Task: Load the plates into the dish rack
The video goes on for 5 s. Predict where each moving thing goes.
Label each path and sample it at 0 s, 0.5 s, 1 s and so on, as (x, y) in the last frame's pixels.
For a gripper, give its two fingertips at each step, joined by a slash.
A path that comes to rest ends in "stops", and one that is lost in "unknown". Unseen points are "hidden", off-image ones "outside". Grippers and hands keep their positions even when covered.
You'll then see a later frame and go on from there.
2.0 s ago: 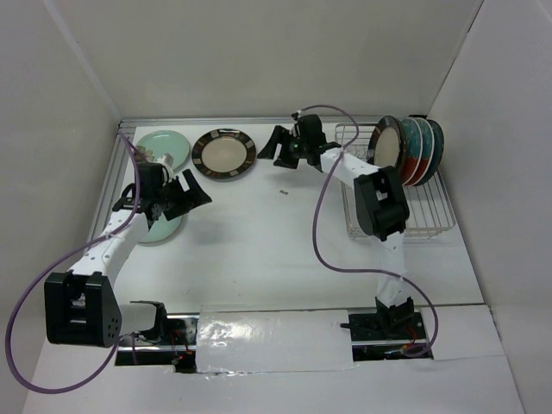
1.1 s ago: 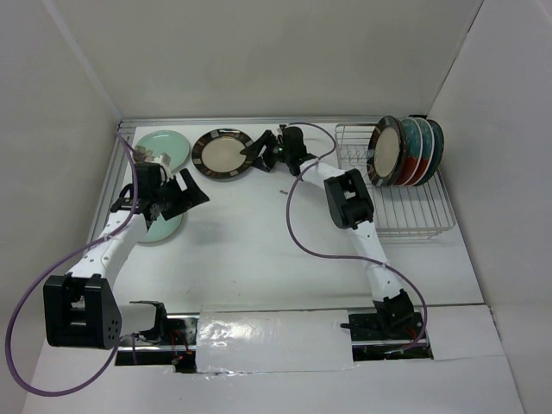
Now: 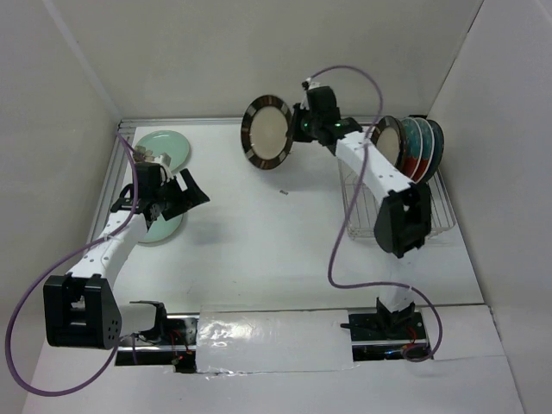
cream plate with dark striped rim: (267, 132) (353, 105) (374, 139) (386, 135) (380, 144) (376, 150) stops
green plate with flower: (155, 219) (155, 219) (155, 219) (155, 219) (155, 219) (155, 219) (155, 219) (155, 219) (155, 218) (156, 216) (168, 209)
robot's left gripper: (186, 209)/(207, 198) (187, 210)/(208, 199) (187, 211)/(208, 200) (188, 213)/(209, 202) (189, 213)/(209, 202) (189, 213)/(209, 202) (185, 213)/(206, 203) (170, 213)/(194, 203) (159, 222)/(185, 211) stops
robot's right gripper: (289, 133)/(289, 133) (380, 119)/(380, 119) (392, 146)/(392, 146) (402, 141)/(403, 141) (396, 147)/(396, 147) (379, 147)/(393, 149) (327, 123)/(350, 123) (237, 177)/(253, 179) (189, 213)/(202, 216) (170, 216)/(181, 222) (186, 223)/(186, 223)

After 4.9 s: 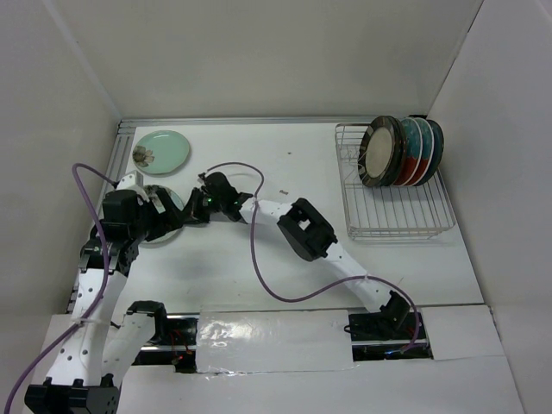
green plate with flower: (157, 214) (212, 185) (315, 114) (365, 135) (368, 144) (365, 153) stops
green plate with flower: (161, 152) (161, 152) (161, 152) (161, 152) (161, 152) (161, 152) (161, 152) (162, 150) (167, 147) (194, 155) (228, 166)
robot's left gripper: (156, 224)/(183, 214) (162, 223)/(187, 212) (173, 218)/(197, 208) (181, 214)/(203, 203) (184, 215)/(206, 204) (182, 192)/(202, 178) (166, 191)/(180, 172) (163, 187)/(167, 171) (164, 167)/(164, 166) (179, 175)/(179, 175) (207, 184)/(207, 183)
robot's right gripper: (177, 223)/(177, 223) (232, 188)/(233, 188) (334, 126)/(335, 126) (386, 147)/(387, 147) (386, 153)/(387, 153) (372, 155)/(386, 158) (357, 125)/(387, 130) (348, 130)/(378, 135) (346, 133)/(375, 138) (319, 144)/(346, 144) (291, 166)/(310, 165)

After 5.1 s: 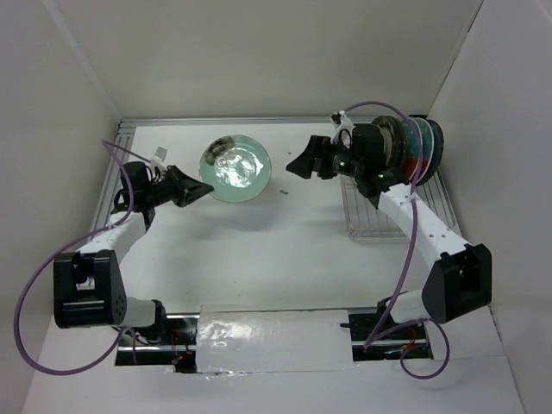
green plate with flower: (235, 169) (252, 178) (296, 161) (357, 135) (374, 133) (359, 145) (354, 151) (357, 154) stops
robot's left gripper: (211, 187)/(212, 187) (227, 194)/(228, 194) (222, 190)/(232, 184) (196, 206)/(219, 198) (195, 209)/(219, 203) (194, 208)/(219, 202) (194, 208)/(219, 202) (189, 205)/(214, 199) (167, 212)/(195, 206) (164, 230)/(192, 227) (162, 232)/(189, 230)
robot's right gripper: (287, 167)/(305, 166) (271, 180)/(282, 179) (287, 175)/(290, 174) (375, 136)/(379, 136) (385, 136)/(389, 136) (372, 145)/(376, 145) (364, 154)/(368, 154) (359, 142)/(386, 144) (371, 149)/(404, 157) (388, 196)/(421, 205) (394, 203)/(427, 214)

